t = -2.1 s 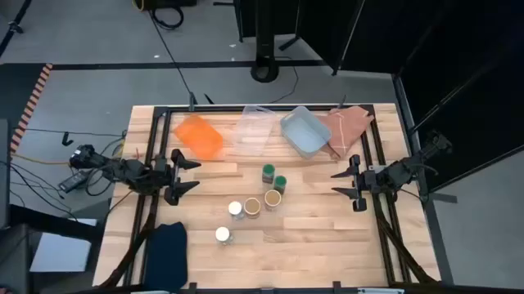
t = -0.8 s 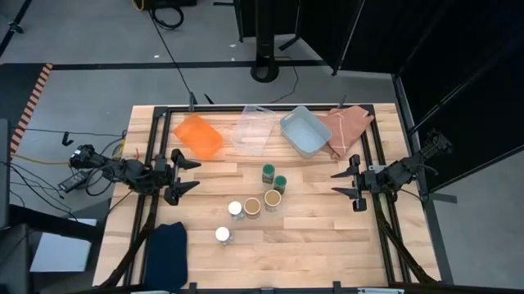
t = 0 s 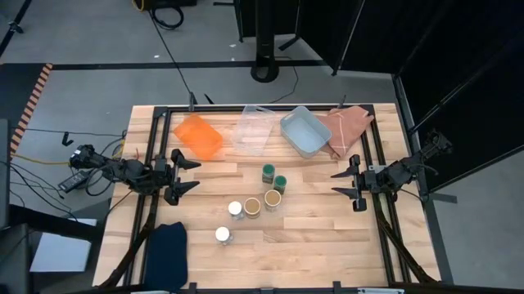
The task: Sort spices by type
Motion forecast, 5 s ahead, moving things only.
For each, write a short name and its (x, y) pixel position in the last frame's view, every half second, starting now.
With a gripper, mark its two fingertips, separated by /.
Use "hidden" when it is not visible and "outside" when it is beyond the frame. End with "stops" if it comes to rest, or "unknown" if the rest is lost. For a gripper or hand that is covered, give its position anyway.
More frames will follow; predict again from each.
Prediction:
robot's left gripper: (201, 166)/(199, 183) (201, 166)/(199, 183) (200, 164)/(197, 181) (194, 149)/(197, 163) (193, 147)/(196, 161) (188, 142)/(189, 155) (191, 147)/(187, 158) (172, 130)/(161, 141) (199, 140)/(194, 158) (208, 144)/(202, 162) (207, 138)/(204, 155)
robot's right gripper: (332, 188)/(331, 177) (332, 188)/(331, 177) (332, 188)/(331, 177) (332, 188)/(331, 177) (332, 188)/(331, 177) (332, 188)/(331, 177) (332, 188)/(331, 177) (332, 188)/(331, 177) (332, 188)/(331, 177) (333, 186)/(332, 175) (363, 160)/(358, 150)

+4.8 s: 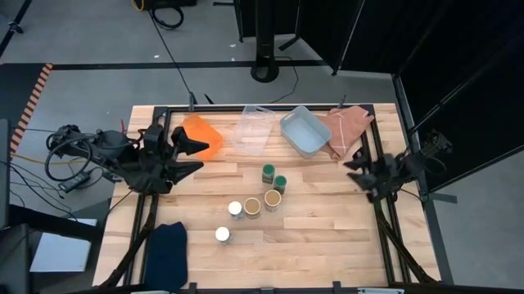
robot's left gripper: (208, 144)/(202, 162) (210, 147)/(201, 165) (217, 163)/(222, 181) (216, 183)/(224, 200) (229, 189)/(238, 205) (231, 198)/(241, 214) (230, 198)/(239, 213) (231, 199)/(238, 213) (233, 200)/(238, 209) (236, 181)/(243, 188) (240, 137)/(248, 144)
robot's right gripper: (349, 172)/(345, 162) (379, 154)/(373, 143) (366, 159)/(362, 148) (344, 162)/(345, 151) (336, 169)/(337, 157) (332, 172)/(333, 161) (330, 174)/(331, 163) (329, 175)/(331, 163) stops

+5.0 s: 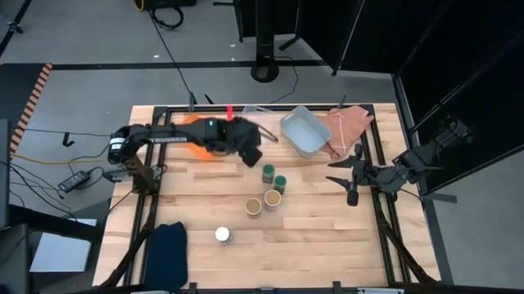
robot's left gripper: (240, 137)/(248, 144) (242, 117)/(250, 123) (246, 128)/(253, 134) (246, 127)/(256, 136) (243, 123)/(253, 133) (247, 109)/(254, 124) (191, 122)/(200, 134) (209, 148)/(215, 159) (216, 156)/(223, 167) stops
robot's right gripper: (327, 177)/(328, 166) (323, 181)/(325, 170) (321, 177)/(324, 166) (321, 175)/(323, 164) (319, 175)/(321, 164) (310, 169)/(314, 158) (291, 174)/(294, 162) (279, 182)/(284, 166) (275, 186)/(281, 170) (273, 190)/(278, 176) (275, 187)/(278, 178)

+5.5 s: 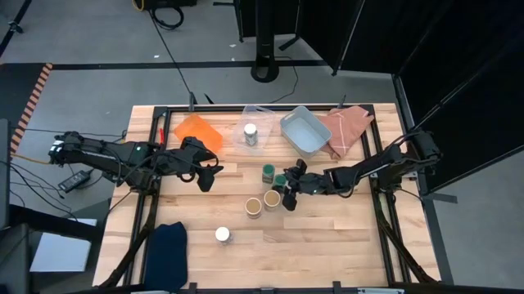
green-capped spice jar: (278, 184) (283, 165) (293, 142) (304, 127) (305, 126) (297, 129) (296, 128) stops
robot's left gripper: (217, 156)/(223, 167) (217, 155)/(223, 166) (216, 154)/(223, 164) (215, 152)/(223, 162) (215, 151)/(223, 161) (215, 150)/(223, 161) (215, 149)/(222, 160) (216, 153)/(224, 163) (217, 153)/(225, 162) (225, 158)/(231, 169) (242, 185)/(242, 199)
robot's right gripper: (273, 186)/(277, 177) (277, 166)/(282, 157) (288, 139)/(295, 131) (299, 124)/(308, 119) (300, 126)/(308, 121) (292, 130)/(299, 126) (290, 125)/(298, 121) (290, 127)/(298, 123) (287, 123)/(295, 118) (284, 103)/(294, 96) (302, 86)/(313, 78)

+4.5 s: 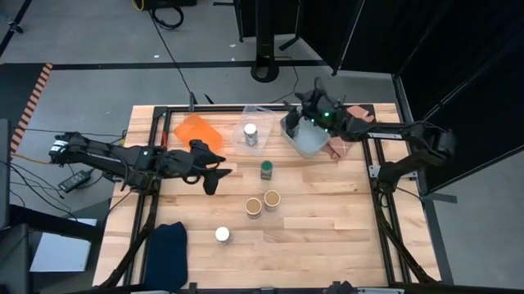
robot's left gripper: (227, 159)/(232, 170) (243, 186)/(242, 200) (256, 190)/(256, 203) (253, 190)/(253, 205) (257, 193)/(260, 210) (257, 196)/(259, 214) (259, 197)/(261, 217) (256, 196)/(259, 217) (257, 197)/(260, 218) (258, 200)/(260, 218) (259, 201)/(261, 216)
robot's right gripper: (284, 101)/(295, 94) (303, 86)/(314, 78) (308, 92)/(319, 82) (307, 93)/(319, 82) (306, 97)/(319, 85) (306, 100)/(318, 88) stops

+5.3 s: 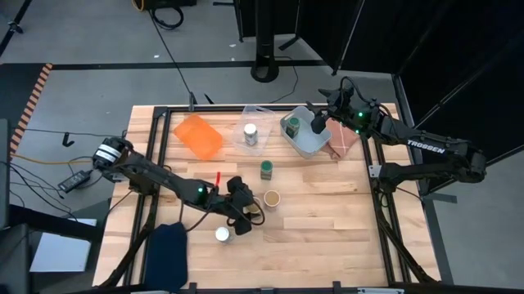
tan-lidded spice jar: (253, 208) (234, 183) (215, 158) (197, 133) (191, 124) (194, 127) (194, 129) (193, 130) (191, 130) (190, 128) (188, 127)
robot's left gripper: (256, 198)/(260, 212) (241, 177)/(247, 192) (219, 150)/(228, 163) (193, 124)/(206, 132) (182, 115)/(197, 120) (189, 124)/(202, 127) (189, 128)/(202, 129) (187, 130)/(199, 131) stops

